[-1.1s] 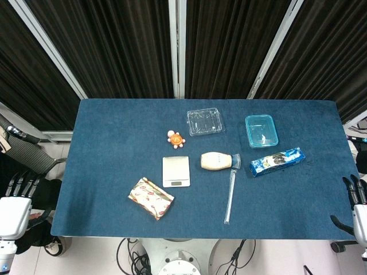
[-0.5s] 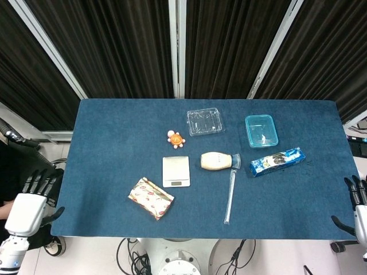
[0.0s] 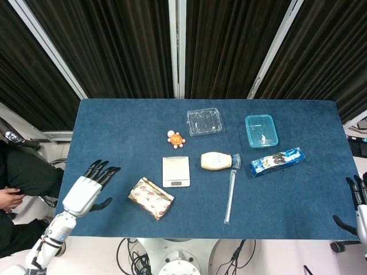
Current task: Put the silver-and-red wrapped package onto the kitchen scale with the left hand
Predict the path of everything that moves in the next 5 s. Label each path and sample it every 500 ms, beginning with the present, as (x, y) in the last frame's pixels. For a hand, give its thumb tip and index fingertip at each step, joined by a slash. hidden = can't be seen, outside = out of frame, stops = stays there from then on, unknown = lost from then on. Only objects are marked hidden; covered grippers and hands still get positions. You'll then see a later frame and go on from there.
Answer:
left robot hand: (111, 198)/(121, 168) (147, 198)/(161, 173) (161, 196)/(176, 177) (161, 194)/(177, 178) (160, 193)/(176, 179) (158, 192)/(174, 178) (157, 192)/(173, 178) (159, 192)/(174, 178) (159, 192)/(173, 178) (156, 192)/(171, 175) (153, 191)/(168, 171)
right robot hand: (334, 216)/(347, 178) (337, 214)/(352, 176) (341, 214)/(356, 176) stops

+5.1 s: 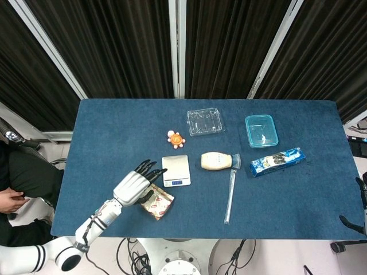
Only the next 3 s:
silver-and-red wrapped package: (151, 198) (151, 198) (151, 198) (150, 198) (152, 186) (164, 167) (169, 168)
left robot hand: (153, 191)/(167, 170) (131, 211)/(150, 182) (136, 210)/(154, 186) (139, 200)/(148, 189) (142, 189)/(150, 177) (153, 171)/(162, 158) (158, 171)/(169, 156)
right robot hand: (339, 216)/(356, 178) (340, 214)/(357, 175) (340, 213)/(356, 175) (340, 214)/(356, 176) (340, 215)/(356, 176) (342, 214)/(360, 176) (345, 213)/(364, 175)

